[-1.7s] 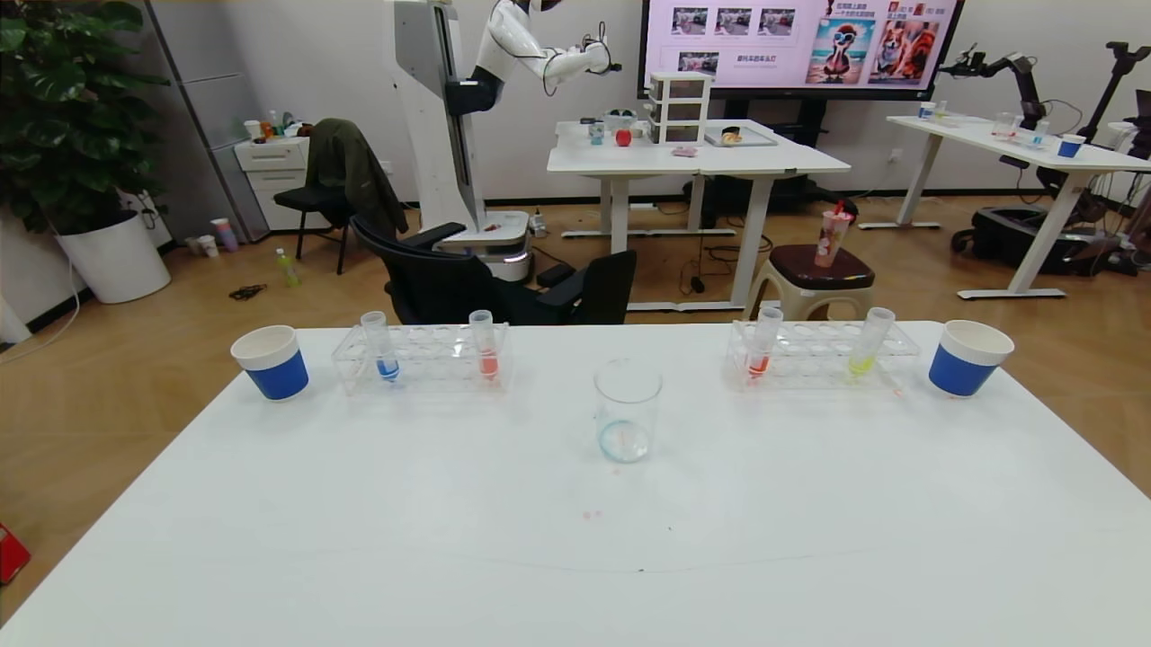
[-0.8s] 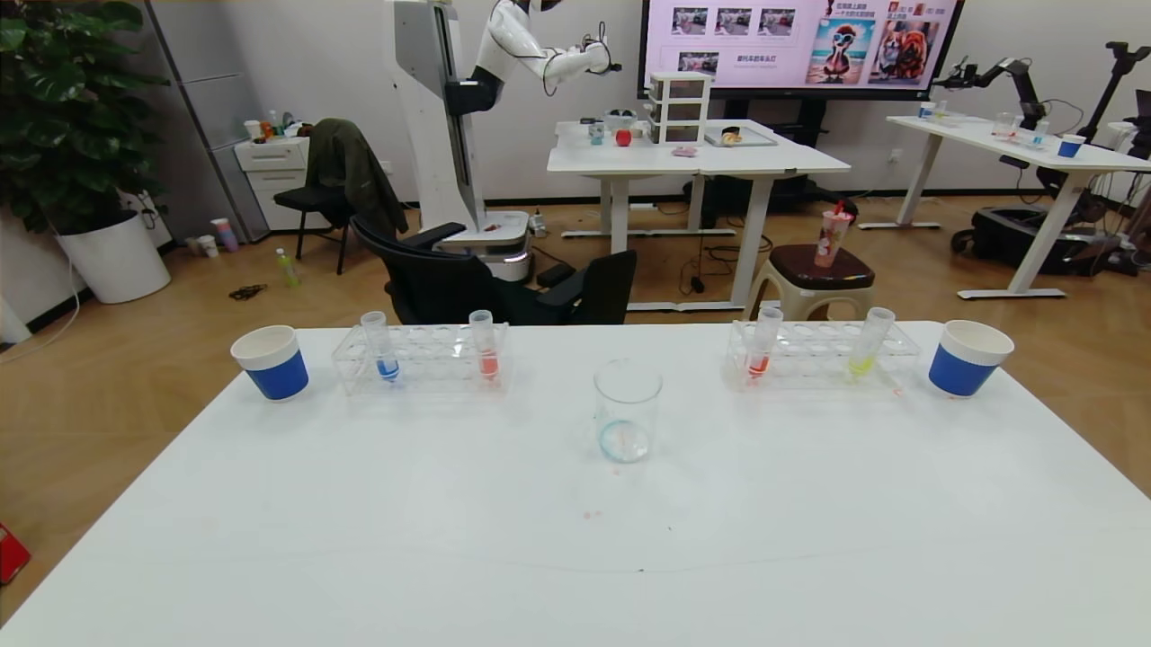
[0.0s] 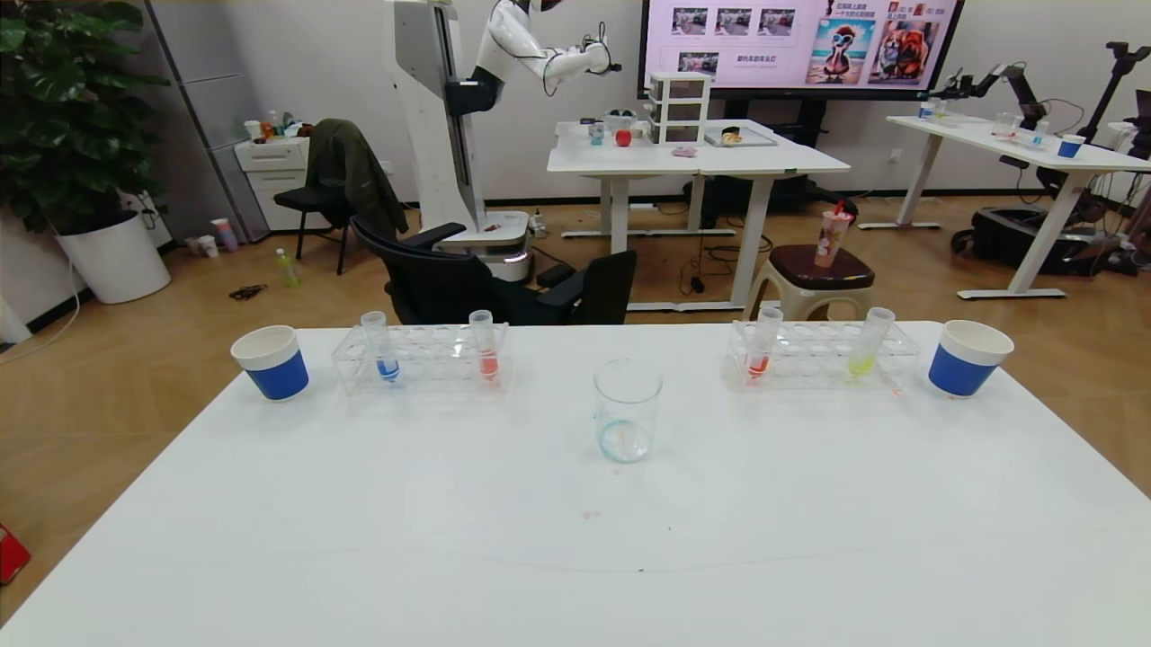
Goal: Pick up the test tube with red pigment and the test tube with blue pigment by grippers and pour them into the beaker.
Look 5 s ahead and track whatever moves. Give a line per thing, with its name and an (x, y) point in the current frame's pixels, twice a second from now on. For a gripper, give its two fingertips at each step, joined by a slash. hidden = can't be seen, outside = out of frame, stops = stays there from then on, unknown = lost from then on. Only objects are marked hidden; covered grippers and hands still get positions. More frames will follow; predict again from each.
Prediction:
test tube with red pigment: (764, 341) (764, 341) (764, 341) (764, 341) (764, 341) (764, 341) (764, 342) (765, 341) (772, 309) (735, 294) (698, 279)
robot's right gripper: outside outside (941, 293)/(1039, 287) (809, 304)/(886, 306) (747, 308)/(818, 310) (729, 309)/(794, 311) (738, 309)/(782, 310) (750, 308)/(768, 309) (763, 274)/(782, 273) (738, 249)/(757, 246) (675, 250)/(691, 239)

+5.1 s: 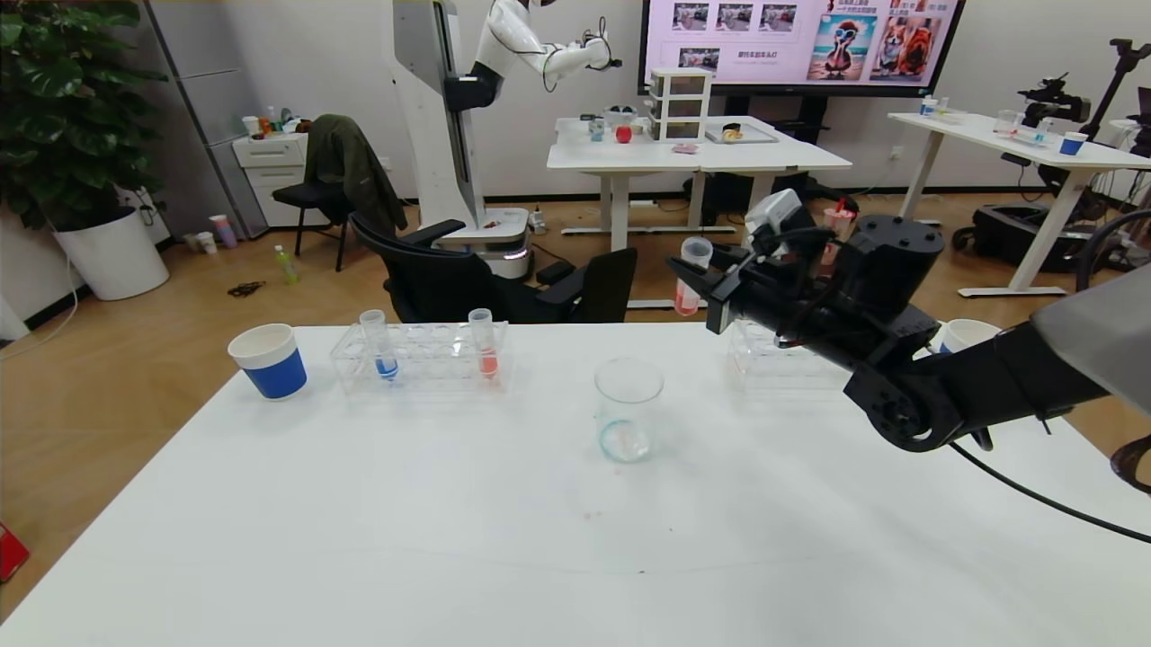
test tube with red pigment: (691, 277) (669, 303) (660, 311) (652, 306) (644, 313) (639, 301) (635, 291) (634, 289) (633, 284) (632, 277) (655, 251)
robot's right gripper: (669, 250)/(685, 237) (646, 290)/(659, 272) (635, 307)/(644, 285) (627, 303)/(635, 280) (620, 315)/(626, 293) (615, 303)/(620, 281) (613, 295)/(618, 274) (610, 302)/(615, 282) (601, 293)/(606, 275) (606, 289)/(611, 272) (617, 245)/(627, 221)

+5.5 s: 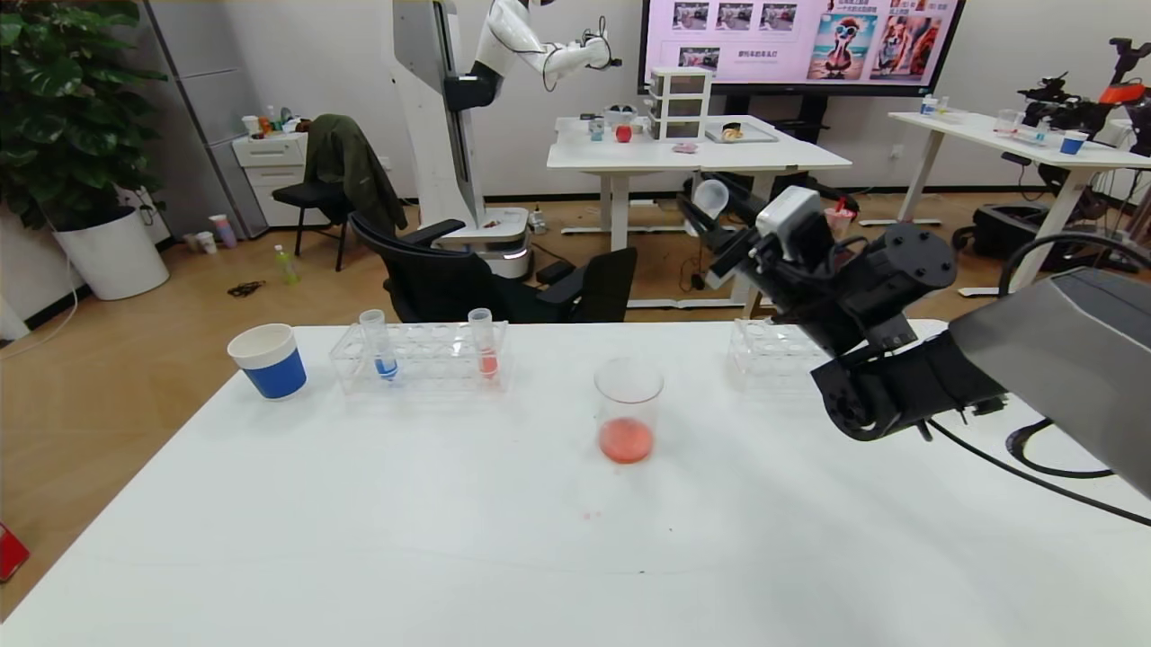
test tube with red pigment: (703, 207) (808, 221) (913, 235) (991, 246) (1011, 272) (1000, 306) (983, 341) (976, 355) stops
robot's right gripper: (686, 186)/(706, 170) (767, 214)/(787, 209) (895, 201)/(916, 200) (981, 199)/(1005, 200) (1002, 232)/(1026, 234) (993, 268)/(1015, 270) (983, 292)/(1010, 295) (951, 285)/(1026, 292) (916, 217)/(992, 221) (994, 149)/(1087, 152) outside

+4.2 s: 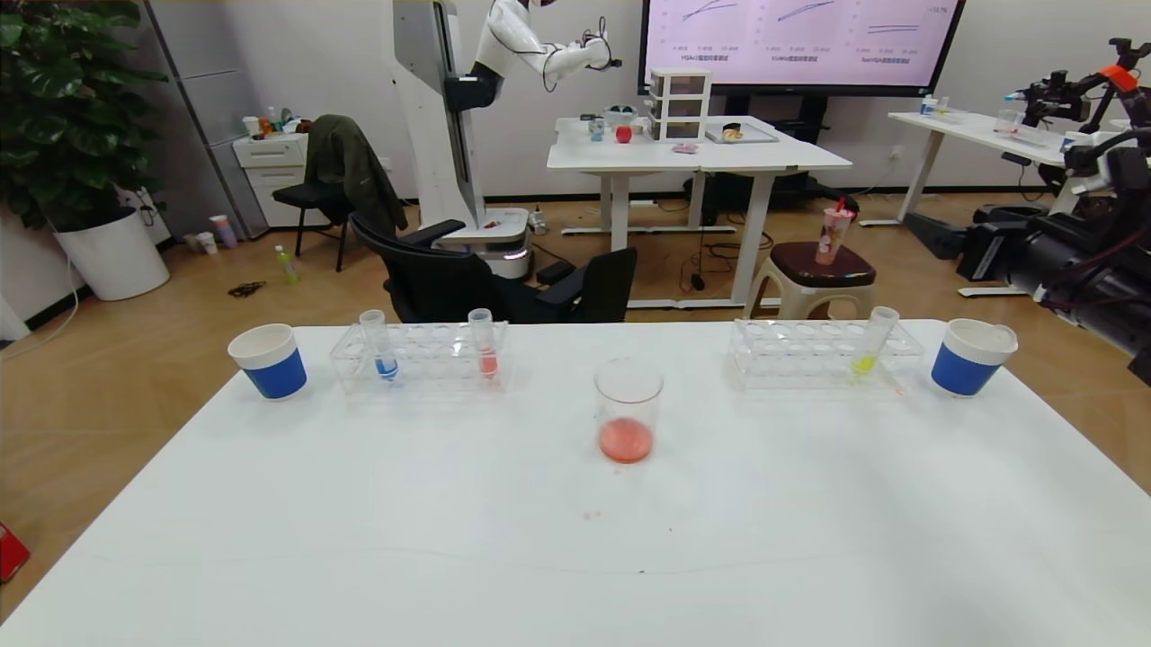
robot's left gripper: outside outside outside outside outside outside outside outside outside/(140, 395) (218, 318)/(319, 321) (298, 341)/(378, 341)
robot's right gripper: (917, 205)/(996, 208) (1106, 86)/outside outside outside outside outside stops

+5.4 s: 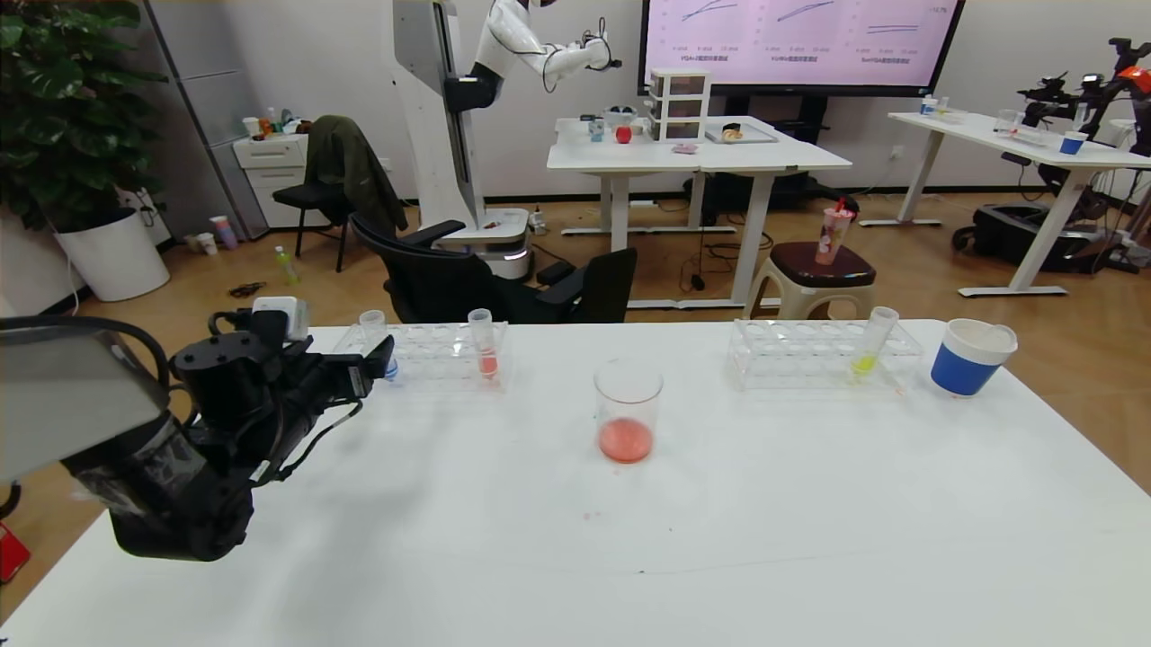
test tube with blue pigment: (379, 349) (379, 349) (379, 349) (379, 349) (379, 349) (379, 347) (372, 326) (364, 306) (367, 283) (451, 260) (565, 273)
robot's left gripper: (313, 342)/(389, 341) (331, 317)/(402, 316) (337, 320)/(406, 318) (340, 323)/(409, 321) (342, 324)/(411, 322) (343, 322)/(408, 321) (366, 321)/(384, 321) (362, 300)/(380, 300) (353, 254)/(374, 254) (447, 221)/(469, 224) (585, 233)/(606, 248)

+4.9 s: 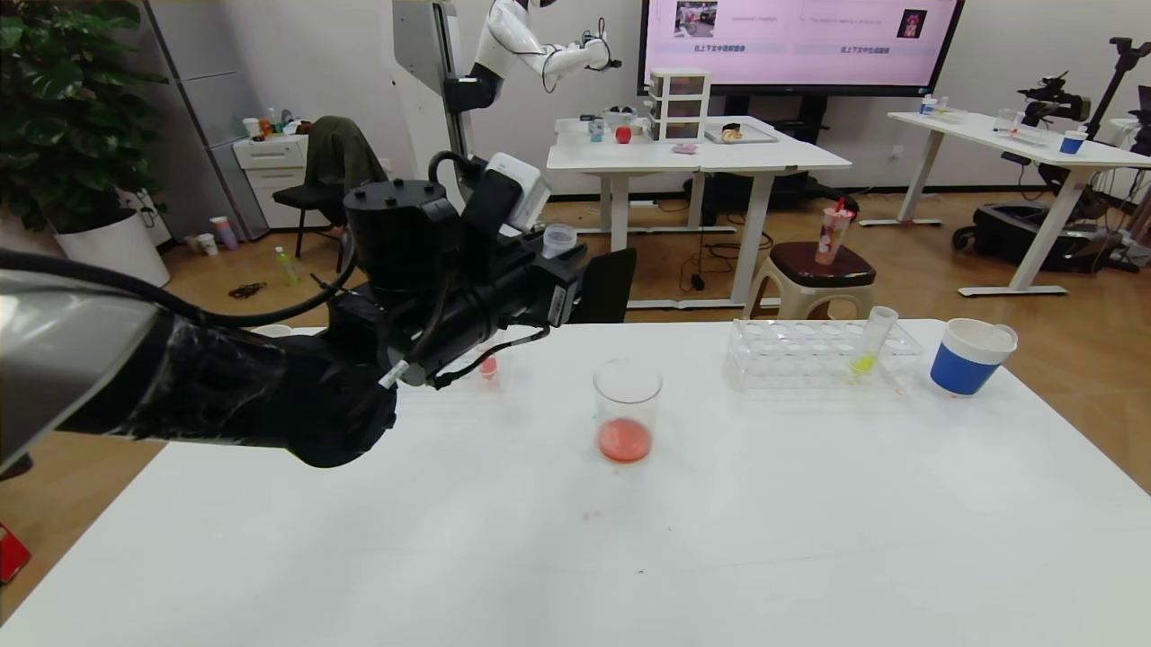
test tube with blue pigment: (556, 271) (589, 276) (592, 282) (599, 292) (607, 306) (610, 314) (610, 313) (609, 314) (608, 310) (581, 269) (516, 245)
robot's left gripper: (561, 235)/(583, 246) (614, 241)/(628, 264) (617, 267)/(623, 290) (631, 279)/(635, 301) (638, 303)/(639, 323) (640, 312)/(640, 330) (641, 313)/(639, 330) (641, 320)/(639, 336) (640, 318)/(638, 334) (612, 248)/(620, 267) (500, 183)/(522, 192)

